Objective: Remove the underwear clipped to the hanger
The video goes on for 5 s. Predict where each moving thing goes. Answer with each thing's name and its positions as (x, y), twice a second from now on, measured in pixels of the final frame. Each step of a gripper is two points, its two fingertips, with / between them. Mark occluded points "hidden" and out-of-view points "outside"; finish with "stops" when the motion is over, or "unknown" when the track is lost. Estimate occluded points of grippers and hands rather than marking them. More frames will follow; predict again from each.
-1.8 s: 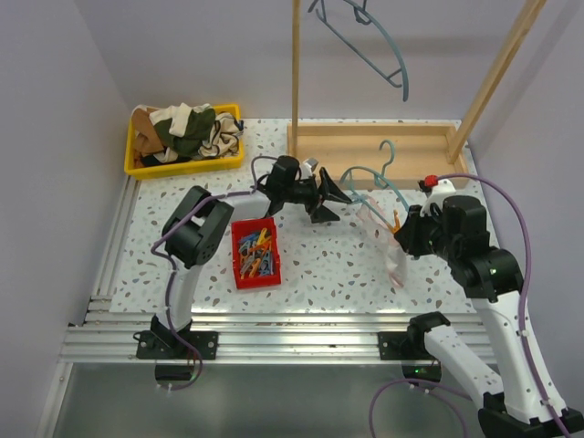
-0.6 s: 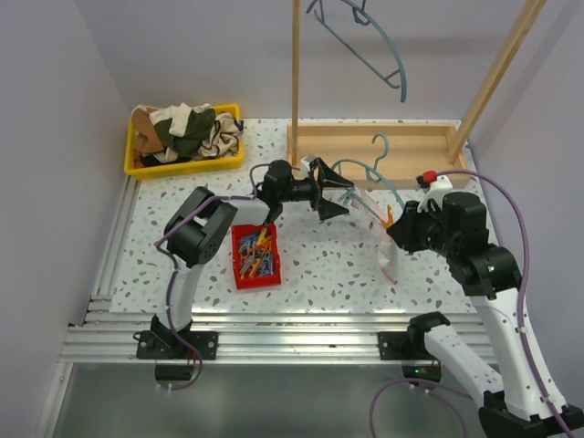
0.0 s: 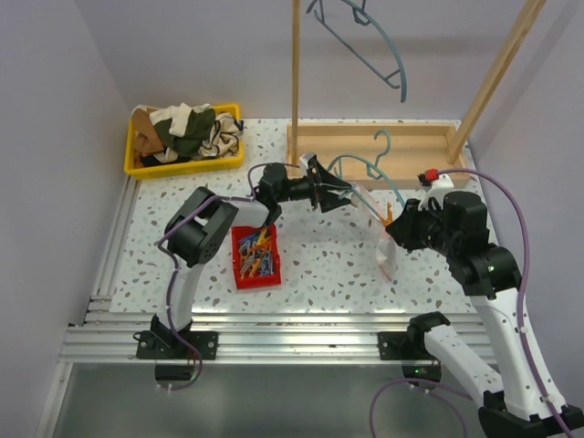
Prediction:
light teal hanger: (369, 180) (369, 180) (377, 180) (380, 181) (377, 183) (374, 183) (367, 184) (364, 184) stops
white underwear with pink trim: (380, 232) (379, 240) (379, 243) (378, 243) (375, 244) (374, 245) (373, 245) (370, 245) stops
teal clothespin: (348, 192) (349, 190) (321, 190) (263, 168) (244, 192) (253, 236) (255, 244) stops
orange clothespin: (388, 215) (388, 215) (393, 213) (394, 213) (390, 213) (389, 213) (384, 214) (380, 215) (378, 219) (375, 221) (374, 223)
robot's left gripper: (351, 200)/(351, 186) (350, 194)/(350, 193) (338, 204)/(338, 204) (243, 159)/(243, 159) (241, 204)/(242, 204) (253, 234)/(271, 226) (283, 204)/(301, 192) (366, 204)/(385, 196) (360, 197)/(382, 205) (366, 202)/(387, 216) (369, 205)/(387, 220)
robot's right gripper: (387, 227)/(391, 227) (387, 227)/(391, 226) (394, 225)/(398, 225) (394, 225)/(398, 225) (392, 225)/(396, 225) (389, 225)/(393, 225) (386, 226)/(389, 226) (381, 227)/(384, 226) (378, 229)/(382, 229) stops

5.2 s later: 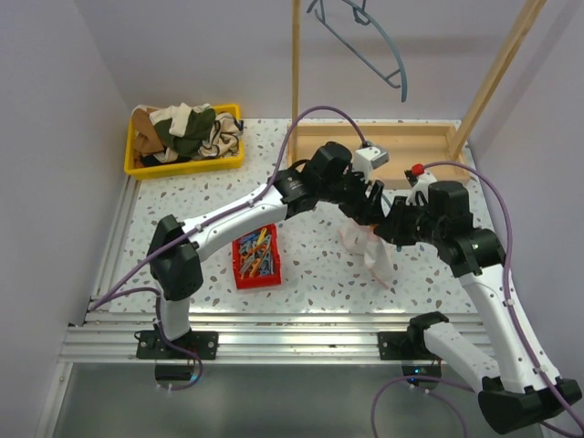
light teal hanger: (362, 186) (362, 188) (363, 192) (366, 196) (368, 195) (368, 184) (367, 174) (359, 168) (352, 165) (358, 167) (369, 171)
white underwear with pink trim: (368, 248) (367, 249) (365, 249) (361, 246) (359, 241) (364, 233) (368, 228) (367, 226) (364, 225) (360, 230) (347, 234)
orange clothespin: (373, 224) (371, 225) (364, 224) (355, 218) (350, 212) (358, 207) (363, 203) (357, 199) (352, 196) (346, 194) (326, 192)
robot's left gripper: (372, 209)/(385, 221) (378, 216)/(384, 223) (373, 221)/(377, 224) (360, 210)/(363, 212) (341, 190)/(355, 198) (325, 184)/(347, 183) (340, 206)/(351, 190) (352, 216)/(357, 195) (355, 213)/(357, 196) (356, 204)/(356, 203) (332, 212)/(333, 211)
robot's right gripper: (376, 230)/(379, 230) (375, 229)/(378, 229) (375, 232)/(378, 232) (372, 227)/(375, 228) (369, 225)/(371, 227) (376, 214)/(379, 215) (387, 218)/(391, 218) (380, 211)/(383, 210) (374, 209)/(378, 208) (376, 208)/(379, 207) (387, 208)/(391, 208)

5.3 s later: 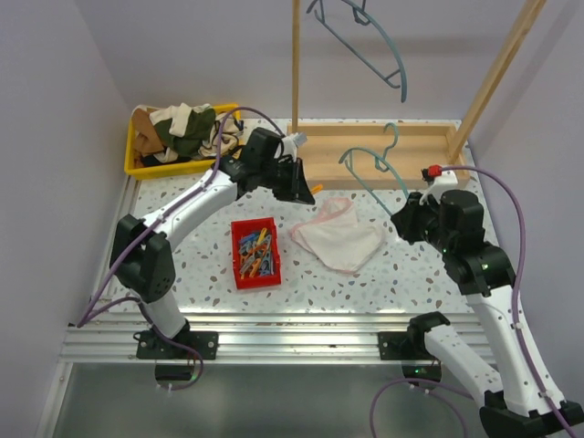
light teal hanger: (377, 174) (391, 179) (411, 172) (425, 89) (430, 31) (420, 35) (431, 38) (428, 43) (431, 44) (428, 44) (433, 44)
white underwear with pink trim: (338, 236) (338, 236) (338, 236) (338, 236) (338, 236) (338, 236) (338, 236) (341, 238) (347, 234) (327, 225) (219, 123)
orange clothespin: (313, 191) (282, 218) (257, 246) (255, 255) stops
robot's left gripper: (312, 201)/(313, 201) (259, 235)/(261, 235) (237, 246)/(262, 249) (236, 227)/(268, 230) (229, 226)/(260, 228) (228, 226)/(259, 228) (283, 192)/(309, 202) (322, 227)/(341, 249) (331, 221)/(346, 240) (318, 221)/(318, 221) (212, 107)/(212, 107)
robot's right gripper: (392, 217)/(396, 216) (393, 224)/(397, 224) (419, 219)/(424, 220) (422, 136)/(427, 136) (437, 73)/(441, 73) (422, 77)/(426, 78) (419, 112)/(458, 121) (426, 178)/(464, 192) (414, 197)/(450, 209) (411, 200)/(434, 207) (408, 203)/(430, 210)

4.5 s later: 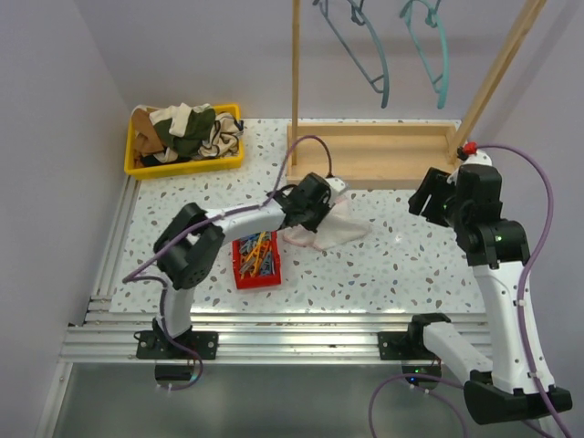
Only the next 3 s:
white underwear with pink trim: (327, 225) (218, 122) (215, 125) (216, 128) stops
robot's left gripper: (318, 221)/(318, 221) (212, 107)/(212, 107) (206, 130)/(206, 130) (205, 136)/(221, 123) (210, 119)/(226, 106) (209, 134)/(224, 133) (206, 133)/(221, 134)
robot's right gripper: (411, 200)/(434, 207) (408, 203)/(430, 210) (395, 201)/(418, 211) (386, 188)/(416, 201) (374, 179)/(402, 189) (376, 186)/(403, 191) (385, 199)/(407, 196)

